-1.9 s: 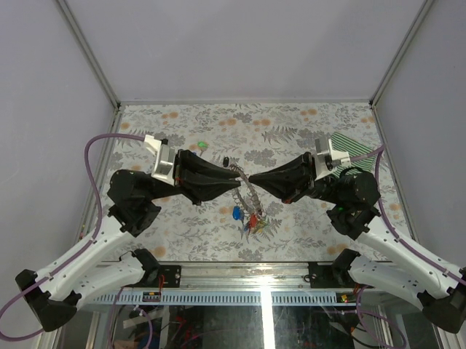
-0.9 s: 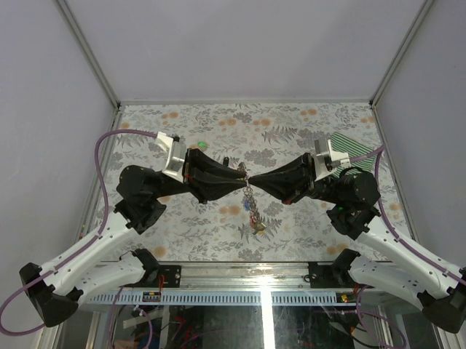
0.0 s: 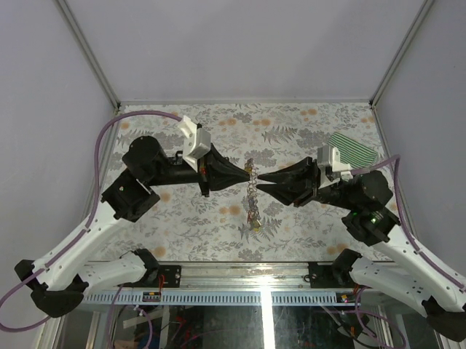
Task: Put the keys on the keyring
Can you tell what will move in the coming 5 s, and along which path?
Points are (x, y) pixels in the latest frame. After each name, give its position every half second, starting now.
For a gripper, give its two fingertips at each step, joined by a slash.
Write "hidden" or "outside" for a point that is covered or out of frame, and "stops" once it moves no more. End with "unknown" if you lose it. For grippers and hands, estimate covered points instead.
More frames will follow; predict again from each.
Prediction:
large metal keyring with tagged keys: (252, 193) (245, 196) (240, 199) (239, 201) (239, 202) (240, 202) (248, 199) stops
robot's left gripper: (251, 175)/(251, 175) (244, 183)/(244, 183) (239, 186)/(239, 186) (238, 186)/(238, 186) (238, 188)/(238, 188) (236, 183)/(237, 189) (238, 175)/(239, 183) (242, 172)/(242, 180) (249, 175)/(249, 182) (252, 180)/(252, 180) (254, 179)/(254, 179)
robot's right gripper: (257, 184)/(258, 176) (255, 191)/(257, 181) (246, 190)/(248, 180) (240, 189)/(241, 184) (240, 187)/(240, 187) (242, 187)/(242, 187) (251, 179)/(251, 179) (254, 177)/(254, 177) (254, 177)/(254, 177) (254, 177)/(254, 177) (258, 179)/(258, 176)

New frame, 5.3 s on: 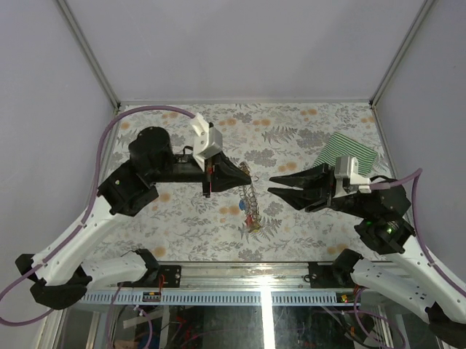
large metal keyring with tagged keys: (248, 196) (242, 206) (237, 213) (238, 213) (243, 210) (250, 208) (250, 205) (247, 204) (250, 205) stops
robot's left gripper: (252, 179)/(252, 179) (244, 191)/(244, 191) (240, 200)/(240, 200) (240, 202)/(240, 202) (236, 195)/(237, 202) (243, 188)/(244, 195) (244, 185)/(245, 192) (251, 186)/(251, 191) (253, 188)/(253, 190) (253, 191)/(253, 191) (252, 196)/(252, 196)
robot's right gripper: (267, 187)/(269, 178) (258, 195)/(259, 185) (245, 203)/(246, 192) (242, 202)/(242, 201) (245, 201)/(245, 201) (253, 189)/(253, 189) (253, 188)/(253, 188) (253, 188)/(253, 188) (254, 187)/(254, 187) (257, 191)/(257, 184) (261, 197)/(261, 186)

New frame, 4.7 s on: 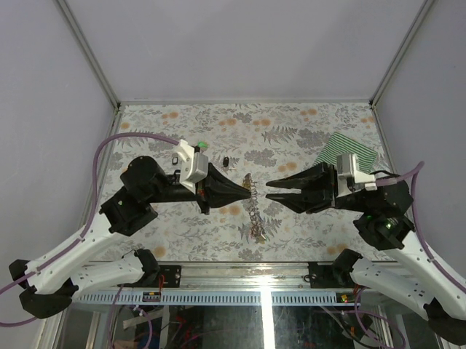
large metal keyring with tagged keys: (253, 207) (248, 208) (251, 212) (253, 208) (256, 208) (272, 206) (276, 204) (277, 205) (276, 207) stops
robot's left gripper: (252, 193)/(252, 193) (252, 197)/(252, 197) (254, 198)/(254, 198) (254, 197)/(254, 197) (249, 178)/(252, 187) (226, 149)/(234, 154) (211, 158)/(221, 157) (217, 157)/(227, 161) (217, 160)/(224, 166) (218, 158)/(224, 164) (220, 162)/(224, 167)
robot's right gripper: (265, 193)/(265, 182) (256, 200)/(256, 190) (254, 197)/(254, 193) (254, 195)/(254, 195) (262, 190)/(262, 190) (277, 188)/(277, 188) (281, 190)/(281, 190) (282, 192)/(282, 192) (280, 194)/(280, 194) stops

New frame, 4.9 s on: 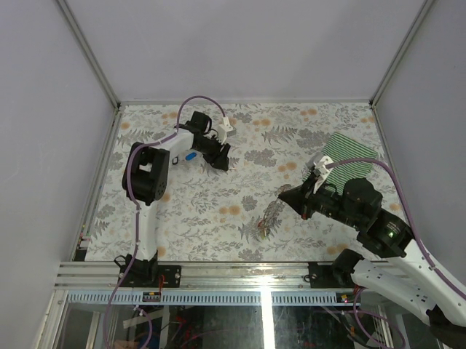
key with black tag: (227, 164) (227, 164) (227, 164) (228, 163) (237, 177) (255, 228) (254, 227) (250, 222) stops
robot's left gripper: (220, 161)/(224, 166) (221, 164)/(223, 166) (223, 163)/(223, 163) (226, 154)/(226, 154) (236, 172)/(236, 172) (256, 224)/(256, 224) (249, 218)/(249, 218) (244, 214)/(247, 216) (240, 212)/(246, 214) (242, 213)/(248, 216) (244, 215)/(249, 217)

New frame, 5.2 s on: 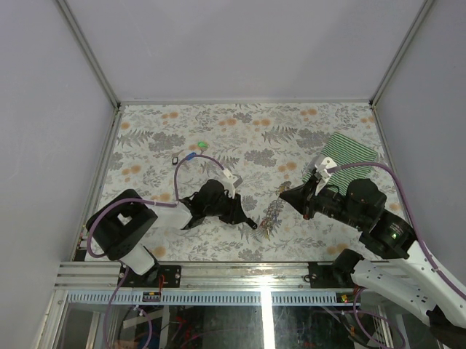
large metal keyring with tagged keys: (275, 207) (275, 207) (275, 207) (269, 209) (266, 210) (264, 209) (253, 207) (248, 211) (246, 208) (245, 205) (243, 203)
key with black tag: (250, 222) (249, 219) (246, 211) (241, 193) (236, 189) (235, 194) (237, 194) (237, 192) stops
robot's left gripper: (245, 216)/(247, 217) (246, 219)/(246, 219) (246, 209)/(246, 209) (242, 183)/(242, 183) (237, 187)/(237, 187) (234, 192)/(234, 192) (236, 194)/(236, 194) (236, 189)/(236, 189) (238, 187)/(238, 187) stops
robot's right gripper: (280, 194)/(280, 194) (280, 194)/(280, 194) (279, 194)/(279, 194) (276, 198)/(276, 198) (272, 197)/(272, 197) (268, 197)/(268, 197) (260, 191)/(260, 191) (251, 195)/(251, 195) (248, 190)/(248, 190) (247, 187)/(247, 187) (246, 185)/(246, 185)

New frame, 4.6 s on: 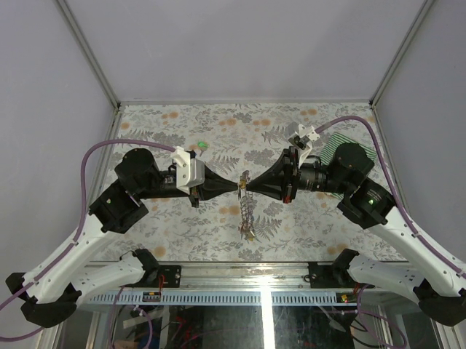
large metal keyring with tagged keys: (246, 204) (242, 203) (243, 201) (245, 199) (246, 197) (247, 196) (251, 196) (250, 193) (250, 196) (253, 198) (257, 198)
key with black tag: (239, 190) (239, 190) (239, 190) (240, 190) (242, 190) (244, 189) (250, 186) stops
robot's left gripper: (239, 187)/(239, 187) (239, 187)/(239, 187) (239, 187)/(239, 187) (240, 187)/(240, 187) (242, 188)/(242, 188) (240, 183)/(241, 189) (240, 174)/(242, 183) (243, 171)/(244, 181) (248, 172)/(248, 182) (253, 174)/(253, 179) (253, 176)/(253, 178)
robot's right gripper: (247, 186)/(247, 186) (246, 184)/(246, 184) (246, 181)/(246, 181) (247, 179)/(247, 179) (247, 178)/(247, 178) (249, 178)/(249, 178) (255, 176)/(255, 176) stops

